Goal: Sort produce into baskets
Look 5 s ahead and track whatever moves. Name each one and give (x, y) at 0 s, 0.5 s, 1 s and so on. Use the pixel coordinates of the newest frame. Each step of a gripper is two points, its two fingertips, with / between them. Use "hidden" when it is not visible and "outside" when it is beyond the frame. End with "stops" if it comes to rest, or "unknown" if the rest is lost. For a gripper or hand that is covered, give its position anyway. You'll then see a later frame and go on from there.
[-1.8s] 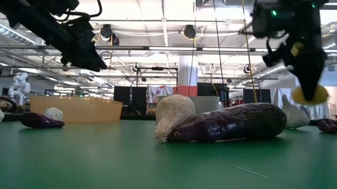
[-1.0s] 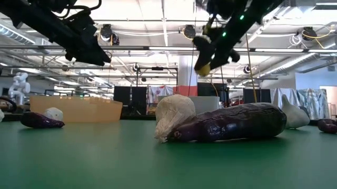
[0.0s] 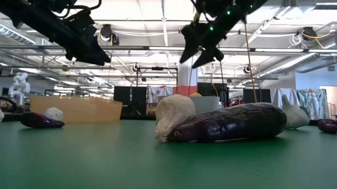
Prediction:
white garlic bulb: hidden hidden hidden hidden hidden hidden hidden (160, 121) (160, 121) (149, 78) (126, 74)
robot's left gripper: (105, 64)/(110, 61) (105, 64)/(110, 61) (127, 17)/outside (165, 1)/outside (180, 84)/(181, 85) (175, 96)/(176, 95) (180, 115)/(181, 118) (178, 124)/(179, 128) (176, 123)/(176, 126) (159, 88)/(157, 90) (110, 57)/(112, 58)
robot's right gripper: (180, 63)/(191, 68) (173, 42)/(182, 56) (242, 4)/(235, 39) (233, 17)/(230, 32) (243, 31)/(239, 39) (238, 34)/(236, 41) (235, 31)/(235, 40) (234, 29)/(234, 39) (233, 28)/(233, 38) (233, 28)/(233, 38) (237, 23)/(236, 35)

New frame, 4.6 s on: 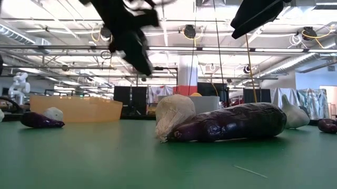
white garlic bulb: (146, 67) (122, 76) (97, 85) hidden hidden hidden hidden hidden hidden hidden hidden
robot's left gripper: (150, 71)/(149, 73) (102, 61)/(105, 63) (86, 83)/(89, 85) (83, 85)/(89, 89) (81, 82)/(86, 78) (67, 9)/outside outside outside outside outside outside
robot's right gripper: (233, 28)/(233, 38) (237, 22)/(236, 35) (234, 22)/(234, 34) (234, 22)/(234, 34) (233, 26)/(230, 34) (222, 34)/(220, 38) (209, 34)/(209, 37) (205, 37)/(206, 39) (203, 34)/(203, 37) stops

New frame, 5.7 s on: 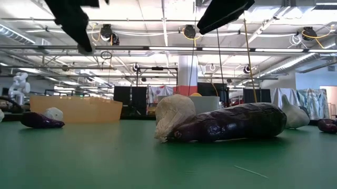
white garlic bulb: (86, 48) (85, 70) (83, 92) hidden hidden hidden hidden hidden hidden hidden hidden
robot's left gripper: (88, 48)/(90, 51) (83, 79)/(87, 81) (85, 88)/(92, 92) (87, 87)/(92, 88) (68, 71)/(67, 61) (27, 81)/(9, 71) (11, 100)/outside outside outside outside (16, 91)/(1, 93)
robot's right gripper: (198, 29)/(200, 34) (198, 44)/(198, 46) (197, 44)/(199, 48) stops

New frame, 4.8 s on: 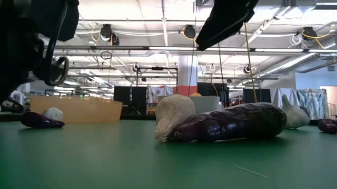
white garlic bulb: hidden (69, 73) (88, 79) hidden hidden hidden hidden hidden hidden hidden hidden
long-stemmed white garlic bulb: (293, 115) (293, 115) (293, 115) (293, 115) (293, 115) (293, 115) (293, 115) (293, 115) (293, 115) (298, 115) (252, 85)
robot's left gripper: outside (83, 68)/(78, 69) (87, 81)/(88, 83) (92, 82)/(96, 85) (95, 75)/(99, 69) (99, 42)/(99, 35) (124, 43)/(122, 38) (121, 59)/(118, 56) (121, 59)/(119, 57) (121, 60)/(119, 57) (115, 58)/(114, 57)
robot's right gripper: (197, 44)/(199, 50) (195, 42)/(197, 48) (195, 41)/(195, 47) (195, 42)/(195, 47) (194, 42)/(193, 46) (196, 47)/(196, 50) (263, 71)/(263, 66) (284, 96)/(282, 88) (289, 103)/(286, 97) (287, 102)/(287, 102) (243, 70)/(243, 70)

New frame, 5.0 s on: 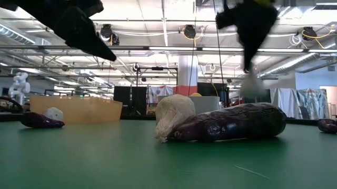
long-stemmed white garlic bulb: (252, 85) (145, 40) (112, 66) (101, 87) hidden hidden hidden hidden hidden hidden hidden
robot's left gripper: (115, 58)/(114, 57) (83, 59)/(91, 59) (80, 62)/(88, 63) (78, 63)/(86, 65) (78, 65)/(86, 66) (78, 66)/(85, 67) (79, 67)/(86, 68) (86, 62)/(93, 62) stops
robot's right gripper: (243, 70)/(243, 70) (150, 25)/(150, 25) (119, 54)/(119, 54) (102, 72)/(103, 72) (104, 72)/(104, 72) (149, 61)/(149, 61) (214, 75)/(214, 75) (252, 91)/(253, 91) (251, 102)/(258, 101) (252, 110)/(260, 108) (251, 111)/(257, 110)

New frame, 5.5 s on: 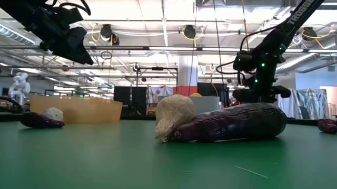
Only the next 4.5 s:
small garlic bulb: hidden hidden hidden (234, 104) (200, 82) (142, 79) hidden hidden hidden hidden
robot's left gripper: (86, 62)/(93, 63) (86, 62)/(93, 63) (86, 62)/(93, 63) (86, 62)/(93, 63) (85, 62)/(92, 63) (85, 63)/(93, 64) (69, 69)/(78, 73) (70, 69)/(79, 72) (70, 70)/(79, 73) (74, 71)/(82, 74)
robot's right gripper: (253, 115)/(259, 114) (256, 117)/(261, 116) (259, 116)/(259, 116) (243, 106)/(243, 106) (203, 78)/(203, 78) (143, 70)/(143, 70) (103, 81)/(103, 81) (88, 86)/(91, 87) (108, 72)/(115, 74) (139, 55)/(142, 61)

